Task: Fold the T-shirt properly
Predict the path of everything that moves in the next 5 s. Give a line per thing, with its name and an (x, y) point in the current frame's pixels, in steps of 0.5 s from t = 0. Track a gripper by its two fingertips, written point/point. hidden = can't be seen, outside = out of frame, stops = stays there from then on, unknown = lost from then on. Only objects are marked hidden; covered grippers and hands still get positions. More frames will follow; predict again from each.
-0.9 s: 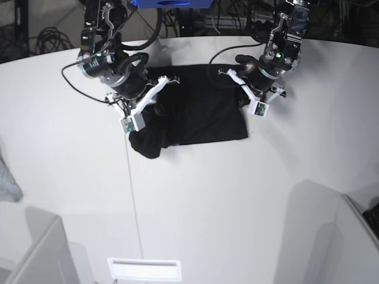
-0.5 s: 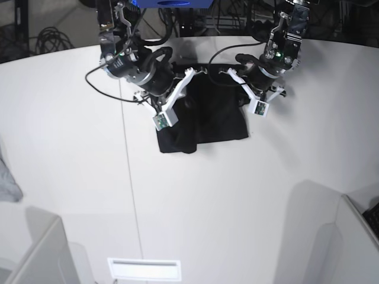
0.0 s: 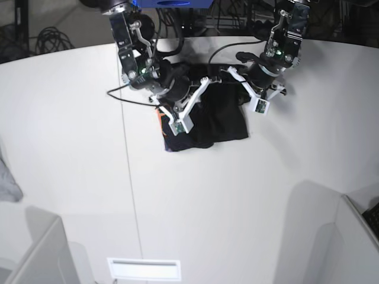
black T-shirt with orange print: (202, 106) (200, 107) (199, 107) (198, 106) (199, 104) (200, 102) (200, 101) (199, 100) (199, 96) (199, 104) (190, 107)
robot's left gripper: (235, 101)/(235, 101) (248, 93)/(248, 93) (305, 94)/(305, 94) (299, 98)/(299, 98) (279, 94)/(279, 94) (268, 112)/(244, 106) (243, 109)/(219, 108) (223, 109)/(219, 109) (213, 114)/(210, 112) (204, 127)/(203, 122) (177, 126)/(178, 121)
robot's right gripper: (206, 109)/(204, 109) (215, 110)/(193, 113) (234, 115)/(212, 121) (271, 108)/(250, 120) (194, 146)/(184, 148) (126, 130)/(126, 130) (128, 121)/(128, 121) (117, 117)/(117, 117) (84, 100)/(84, 100) (84, 87)/(83, 87) (91, 85)/(91, 85)

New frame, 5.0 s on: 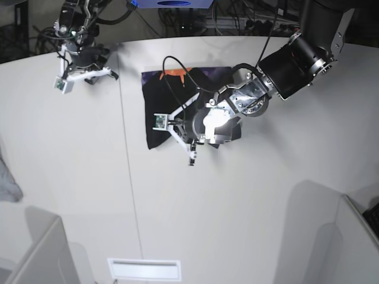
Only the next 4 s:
black T-shirt with orange print: (191, 107) (184, 104) (183, 105) (183, 107) stops
robot's left gripper: (179, 127)/(179, 122) (174, 121)/(175, 117) (170, 147)/(174, 126) (165, 205)/(160, 173) (231, 114)/(231, 114) (251, 33)/(251, 33) outside outside outside
robot's right gripper: (91, 86)/(91, 85) (91, 86)/(91, 85) (92, 88)/(92, 88) (91, 87)/(91, 87) (96, 89)/(96, 89) (85, 54)/(85, 54) outside outside outside

